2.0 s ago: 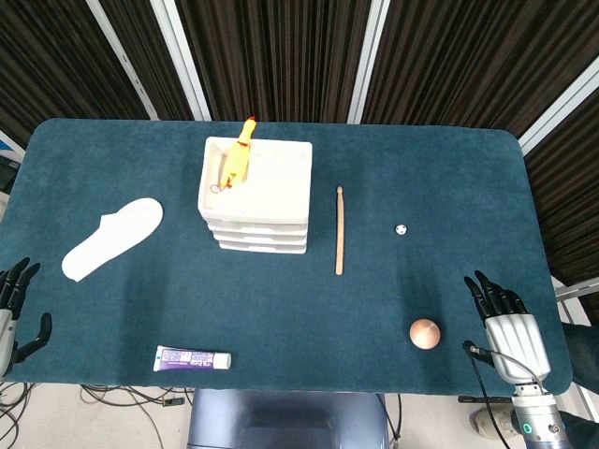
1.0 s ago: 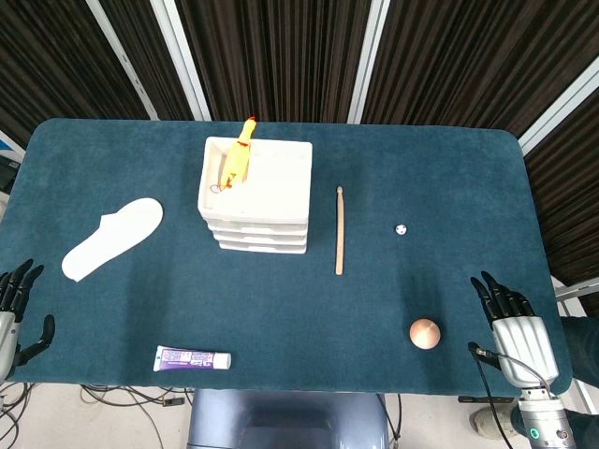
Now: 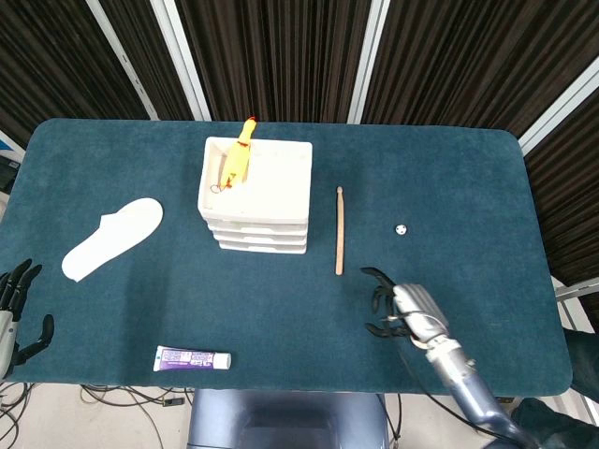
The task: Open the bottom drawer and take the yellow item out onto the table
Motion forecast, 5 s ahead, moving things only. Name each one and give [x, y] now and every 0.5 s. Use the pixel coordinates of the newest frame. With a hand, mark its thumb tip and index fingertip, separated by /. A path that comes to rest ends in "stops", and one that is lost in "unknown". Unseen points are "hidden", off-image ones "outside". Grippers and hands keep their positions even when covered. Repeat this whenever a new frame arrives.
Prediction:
clear plastic drawer: [262, 222] [262, 222] [262, 222] [262, 222] [262, 222] [262, 222] [262, 222] [262, 222] [260, 223] [256, 227] [254, 232]
right robot hand: [366, 326]/[361, 269] [303, 311]/[298, 267] [273, 294]/[271, 254] [258, 282]/[258, 243] [252, 281]/[253, 243] [250, 276]/[251, 239] [248, 275]/[249, 238] [244, 275]/[246, 238] [241, 277]/[241, 241] [239, 284]/[236, 248] [242, 292]/[234, 257]

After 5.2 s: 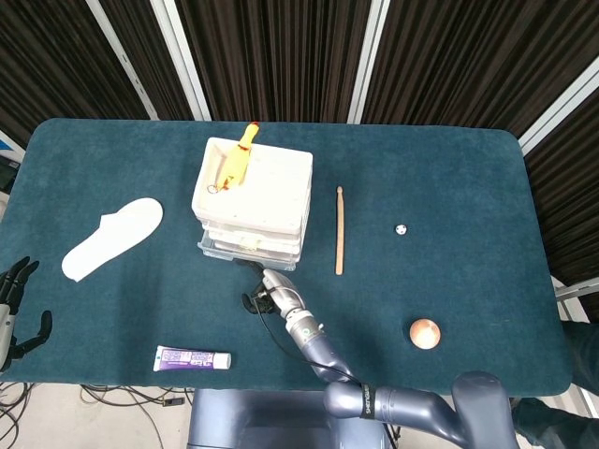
clear plastic drawer: [254, 234] [254, 234] [254, 234] [254, 234] [253, 234] [252, 237] [251, 244] [249, 251] [248, 255] [248, 259] [247, 262]
small yellow packet: [251, 239] [251, 239] [251, 239] [251, 239] [251, 239] [250, 242] [249, 248] [248, 255] [248, 259] [248, 262] [247, 265]
right robot hand: [244, 295]/[234, 259] [255, 309]/[245, 275] [265, 299]/[254, 261] [263, 292]/[253, 251] [260, 291]/[249, 252] [255, 292]/[243, 257] [254, 297]/[240, 265] [254, 303]/[240, 272] [255, 308]/[241, 278] stops

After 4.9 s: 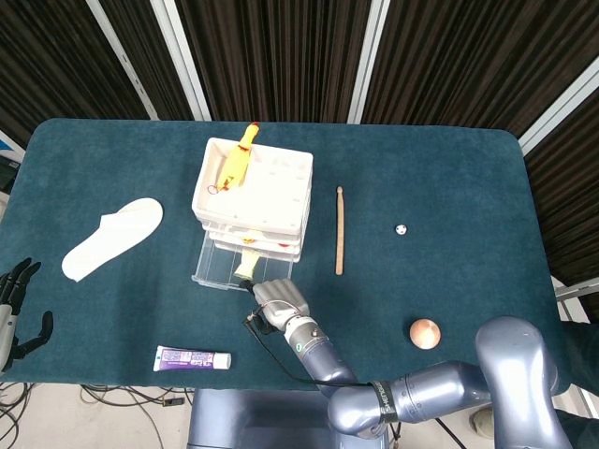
right robot hand: [256, 311]/[241, 284] [251, 299]/[234, 267] [245, 279]/[226, 238] [241, 275]/[223, 244] [242, 278]/[223, 254] [242, 278]/[224, 258] [242, 276]/[224, 260] [243, 274]/[228, 262] [244, 272]/[232, 264] [242, 271]/[232, 263] [245, 266]/[231, 254]

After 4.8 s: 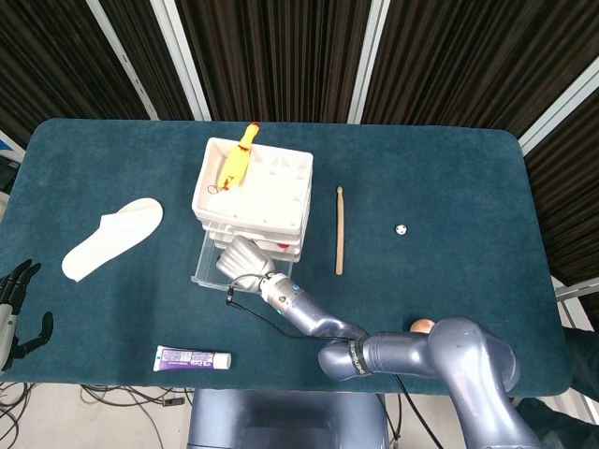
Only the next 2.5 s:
small yellow packet: hidden [253, 254] [304, 262] [330, 274] [335, 284] [335, 286]
right robot hand: [240, 268]/[228, 260] [253, 263]/[236, 244] [304, 270]/[289, 252] [332, 282]/[317, 267] [339, 291]/[315, 265] [362, 289]/[335, 247]

